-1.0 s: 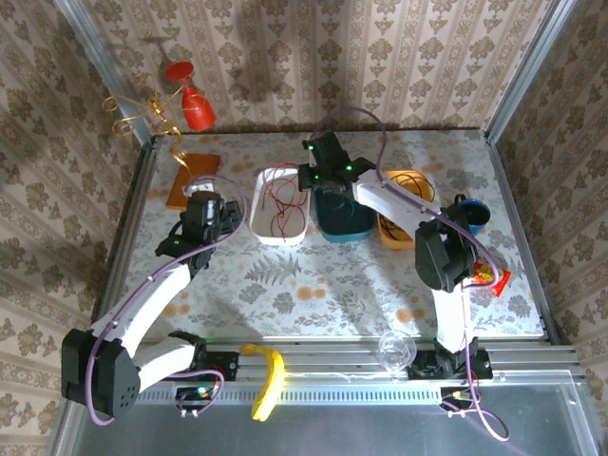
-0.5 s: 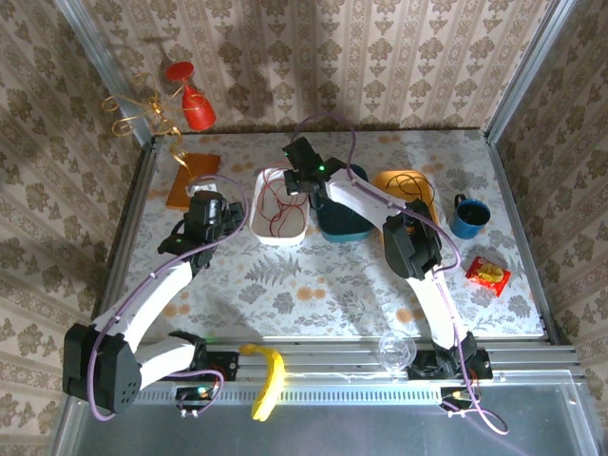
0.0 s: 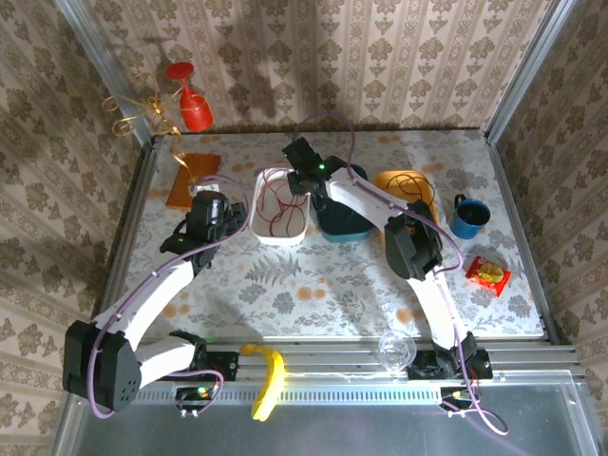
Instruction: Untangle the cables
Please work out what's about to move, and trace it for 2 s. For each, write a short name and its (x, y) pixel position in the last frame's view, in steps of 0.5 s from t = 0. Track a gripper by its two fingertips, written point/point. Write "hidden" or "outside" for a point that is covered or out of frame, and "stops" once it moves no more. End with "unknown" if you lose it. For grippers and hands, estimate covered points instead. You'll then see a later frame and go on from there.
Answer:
robot's left gripper: (205, 214)/(236, 209) (164, 223)/(201, 214) (166, 236)/(199, 231) (171, 217)/(205, 214) (175, 217)/(208, 214)
robot's right gripper: (298, 183)/(311, 180) (393, 170)/(433, 173) (418, 223)/(454, 226) (412, 211)/(445, 212) (408, 210)/(441, 211)

